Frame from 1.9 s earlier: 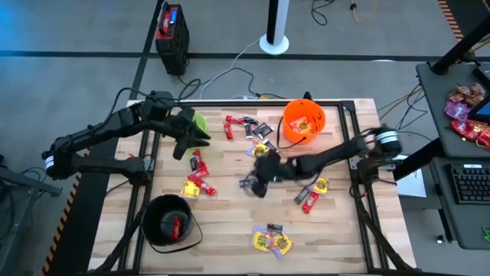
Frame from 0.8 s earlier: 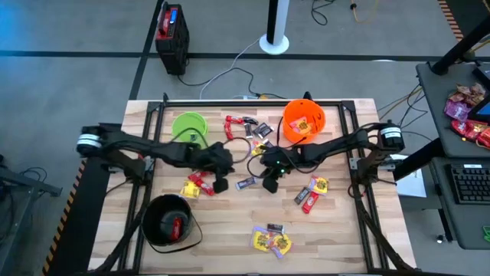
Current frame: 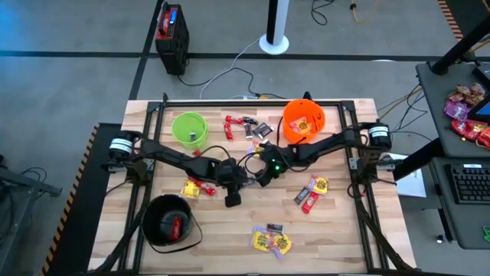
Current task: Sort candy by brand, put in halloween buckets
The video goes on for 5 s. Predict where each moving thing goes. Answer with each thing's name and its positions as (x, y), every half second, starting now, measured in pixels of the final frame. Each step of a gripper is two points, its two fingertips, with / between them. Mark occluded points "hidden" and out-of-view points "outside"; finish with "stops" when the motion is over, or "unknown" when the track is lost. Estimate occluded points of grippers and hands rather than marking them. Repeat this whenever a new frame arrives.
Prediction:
dark brown chocolate bar: (247, 182) (246, 183) (246, 183) (247, 183) (250, 182) (250, 183) (250, 183) (250, 182) (250, 182) (248, 178) (241, 168)
robot's left gripper: (242, 186)/(242, 186) (242, 188)/(242, 188) (242, 187)/(242, 187) (243, 187)/(243, 187) (243, 179)/(243, 179) (246, 182)/(248, 187) (244, 186)/(246, 190) (244, 188)/(245, 189) (245, 188)/(245, 189) (245, 187)/(246, 188) (241, 176)/(241, 178)
robot's right gripper: (256, 181)/(260, 178) (251, 183)/(256, 180) (251, 183)/(254, 181) (254, 183)/(254, 183) (256, 177)/(256, 177) (256, 178)/(256, 178) (259, 172)/(259, 172) (258, 176)/(261, 173) (256, 178)/(260, 174) (251, 178)/(253, 176) (250, 170)/(250, 170)

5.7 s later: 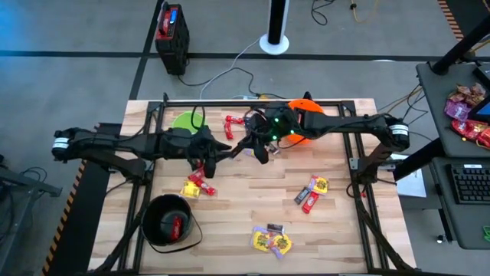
dark brown chocolate bar: (232, 153) (218, 145) (204, 137) (194, 133) (192, 136) stops
robot's left gripper: (232, 148)/(233, 153) (234, 146)/(236, 152) (228, 140)/(228, 141) (184, 123)/(184, 123) (186, 128)/(187, 128) (187, 129)/(188, 130) (187, 129)/(190, 132) (197, 129)/(202, 132) (201, 120)/(207, 123) (180, 110)/(186, 114) (162, 103)/(169, 107)
robot's right gripper: (238, 145)/(238, 145) (235, 142)/(235, 141) (238, 131)/(240, 125) (244, 110)/(248, 105) (243, 113)/(247, 109) (244, 111)/(248, 107) (246, 108)/(250, 104) (248, 115)/(251, 111) (238, 124)/(243, 119) (229, 133)/(235, 128) (226, 133)/(232, 128)

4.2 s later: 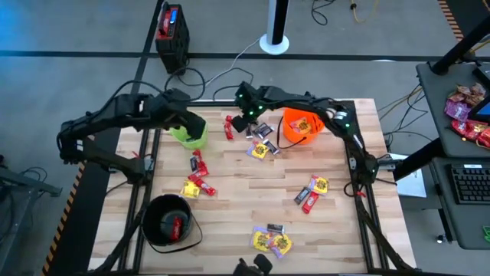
red candy bar: (228, 131) (228, 131) (228, 131) (230, 132) (232, 136) (232, 137) (230, 139) (203, 163) hidden hidden (166, 228)
robot's left gripper: (193, 114)/(200, 118) (171, 105)/(177, 109) (160, 102)/(167, 106) (164, 103)/(170, 108) (201, 125)/(203, 132) (229, 133)/(230, 139) (230, 137)/(230, 137) (204, 155)/(205, 156) (162, 214)/(162, 215) (166, 215)/(168, 219) (178, 188)/(181, 195)
robot's right gripper: (236, 127)/(242, 122) (227, 135)/(233, 130) (227, 134)/(232, 130) (233, 139)/(234, 139) (239, 140)/(239, 139) (239, 142)/(239, 141) (239, 142)/(238, 140) (241, 142)/(240, 133) (244, 143)/(244, 134) (248, 148)/(250, 141) (251, 146)/(255, 139)

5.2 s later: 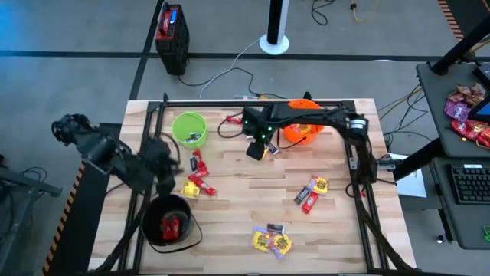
yellow and purple candy packet: (258, 150) (258, 150) (263, 147) (287, 133) (301, 126) stops
robot's left gripper: (181, 161)/(184, 167) (180, 141)/(183, 147) (183, 145)/(186, 150) (194, 147)/(197, 153) (211, 148)/(213, 154) (218, 148)/(219, 154) (217, 147)/(217, 153) (222, 145)/(222, 151) (220, 146)/(219, 152) (225, 146)/(224, 152) (229, 147)/(228, 154)
robot's right gripper: (254, 152)/(257, 145) (257, 156)/(260, 150) (257, 152)/(258, 152) (274, 124)/(274, 123) (296, 121)/(296, 121) (297, 120)/(303, 116) (296, 155)/(302, 151) (301, 193)/(311, 193) (296, 195)/(305, 196) (294, 196)/(302, 197) (296, 193)/(298, 193)

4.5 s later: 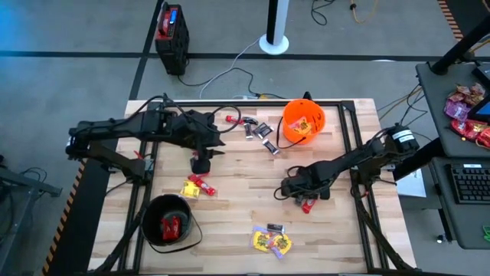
dark brown chocolate bar: (302, 195) hidden hidden hidden (280, 186) (280, 186) (280, 186) (280, 186) (277, 185) (269, 183) (269, 183)
robot's left gripper: (225, 146)/(224, 152) (229, 147)/(228, 154) (230, 147)/(229, 154) (241, 169)/(239, 174) (246, 170)/(245, 174) (243, 170)/(243, 170) (239, 180)/(239, 180) (237, 184)/(237, 184) (237, 181)/(237, 181) (248, 182)/(248, 182) (253, 181)/(253, 181)
robot's right gripper: (294, 196)/(302, 197) (296, 193)/(298, 193) (285, 186)/(285, 186) (282, 182)/(282, 182) (286, 175)/(287, 173) (285, 175)/(286, 169) (282, 190)/(282, 189) (286, 186)/(286, 186) (278, 189)/(278, 189) (285, 177)/(285, 177) (284, 173)/(284, 172)

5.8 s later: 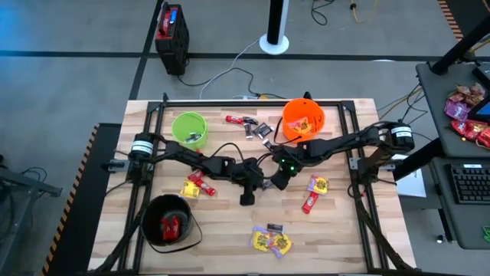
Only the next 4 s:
dark brown chocolate bar: (269, 183) (269, 183) (269, 183) (269, 183) (269, 183) (269, 184) (269, 185) (264, 175) (254, 159)
robot's left gripper: (262, 186)/(262, 186) (263, 190)/(263, 190) (262, 190)/(262, 190) (262, 190)/(262, 190) (261, 190)/(261, 190) (261, 190)/(261, 190) (260, 191)/(260, 191) (255, 178)/(255, 179) (250, 155)/(250, 159)
robot's right gripper: (277, 179)/(279, 177) (272, 183)/(276, 178) (275, 190)/(279, 186) (278, 185)/(281, 181) (277, 181)/(281, 176) (269, 186)/(273, 181) (270, 185)/(271, 184) (264, 171)/(264, 171) (258, 157)/(258, 156)

